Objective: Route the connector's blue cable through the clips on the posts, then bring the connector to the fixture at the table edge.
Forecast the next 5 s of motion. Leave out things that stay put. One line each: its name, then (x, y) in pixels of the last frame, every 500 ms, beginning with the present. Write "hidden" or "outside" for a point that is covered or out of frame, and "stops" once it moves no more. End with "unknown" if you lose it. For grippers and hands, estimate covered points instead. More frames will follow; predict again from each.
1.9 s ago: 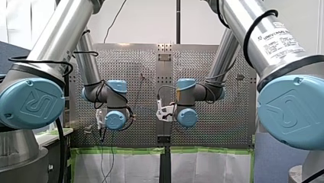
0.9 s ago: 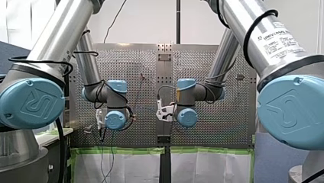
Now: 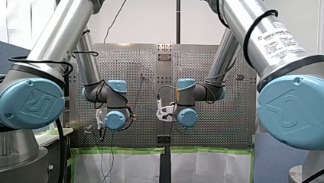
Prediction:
thin blue cable: (118, 139) (118, 139) (118, 139) (118, 139) (118, 139) (118, 139) (118, 139) (118, 139) (118, 139) (119, 137) (120, 130)
robot's left gripper: (127, 112) (127, 112) (127, 112) (127, 112) (127, 112) (127, 112) (127, 112) (127, 112) (126, 113) (128, 112) (126, 103)
robot's right gripper: (174, 108) (174, 108) (174, 108) (174, 108) (174, 108) (174, 108) (174, 108) (174, 108) (188, 120) (188, 119) (182, 102)

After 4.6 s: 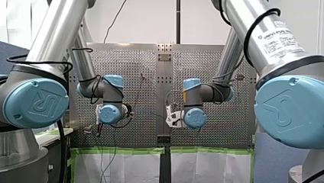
thin blue cable: (119, 136) (120, 128) (120, 120) (122, 115) (122, 115) (122, 115) (122, 115) stops
robot's left gripper: (128, 110) (127, 100) (129, 84) (129, 71) (130, 77) stops
robot's right gripper: (186, 117) (182, 99) (182, 77) (186, 67) (186, 68) (188, 66) (188, 72) (188, 73) (189, 72) (191, 72) (190, 76)

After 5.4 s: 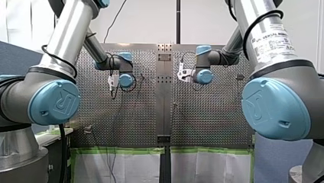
robot's left gripper: (130, 80) (129, 83) (129, 83) (129, 82) (129, 83) (129, 86) (130, 81) (132, 81) (135, 78) stops

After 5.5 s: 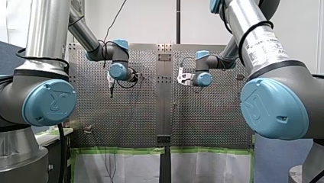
robot's left gripper: (135, 77) (136, 77) (141, 76) (149, 73) (159, 78) (152, 76) stops

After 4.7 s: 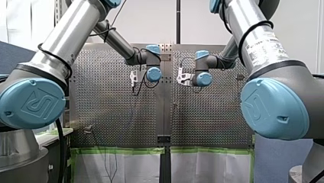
thin blue cable: (127, 120) (127, 120) (127, 120) (127, 120) (129, 120) (130, 120) (130, 122) (131, 123) (133, 124) (134, 124) (136, 125)
robot's left gripper: (150, 77) (153, 78) (150, 78) (151, 82) (154, 86) (155, 90) (159, 96) (160, 102) (162, 107) stops
robot's right gripper: (187, 81) (187, 81) (187, 82) (188, 85) (194, 83) (195, 84) (198, 93) (200, 104) (199, 105) (200, 102) (201, 102)

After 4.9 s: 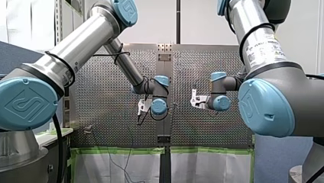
robot's right gripper: (201, 102) (201, 103) (206, 103) (207, 104) (207, 103) (207, 103) (208, 103) (209, 101) (209, 104) stops

